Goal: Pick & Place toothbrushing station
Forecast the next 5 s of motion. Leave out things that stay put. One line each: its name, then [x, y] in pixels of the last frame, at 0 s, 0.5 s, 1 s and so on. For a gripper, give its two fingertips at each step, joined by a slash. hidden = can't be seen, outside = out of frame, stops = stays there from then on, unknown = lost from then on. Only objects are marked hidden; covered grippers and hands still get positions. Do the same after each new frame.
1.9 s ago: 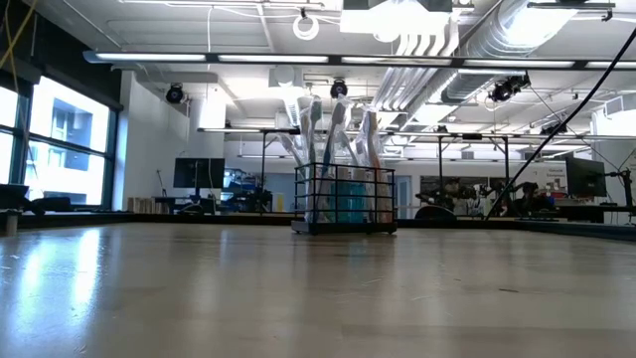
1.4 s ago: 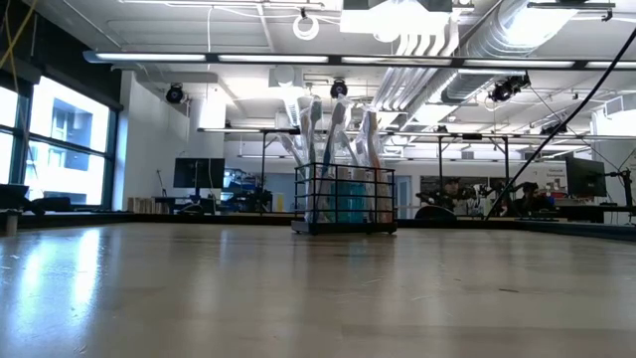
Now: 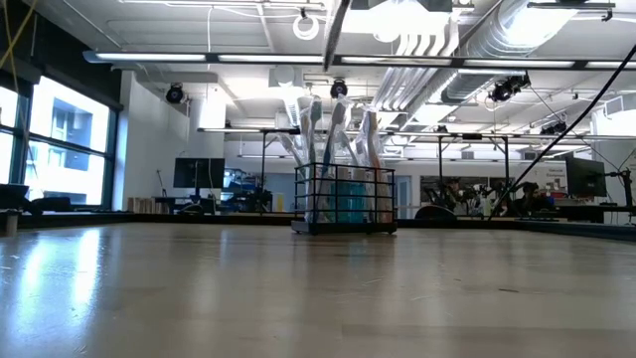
plastic-wrapped gray toothbrush: [339, 10] [328, 64] [319, 103] [315, 118] [312, 148] [317, 161] stops
robot's left gripper: outside [336, 60]/[337, 59] [328, 88]/[329, 88] [323, 103]/[324, 102] [319, 126]/[320, 125] [326, 146]/[327, 145] [324, 149]/[326, 148] [323, 149]/[326, 148] [322, 149]/[329, 145] [315, 149]/[324, 145] [291, 131]/[298, 126]

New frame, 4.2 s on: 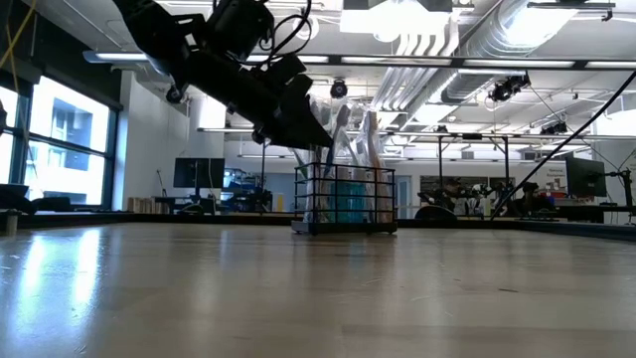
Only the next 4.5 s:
robot's left gripper: [323, 146]/[332, 141] [306, 139]/[315, 135] [266, 122]/[271, 114] [196, 73]/[194, 52] [172, 17]/[169, 7] [174, 75]/[173, 73] [161, 91]/[160, 89] [159, 108]/[158, 106] [169, 121]/[168, 120] [168, 121]/[168, 120]
robot's right gripper: outside outside outside outside outside outside [497, 19]/[497, 19] [496, 63]/[496, 63] [494, 95]/[494, 95] [493, 99]/[493, 99]

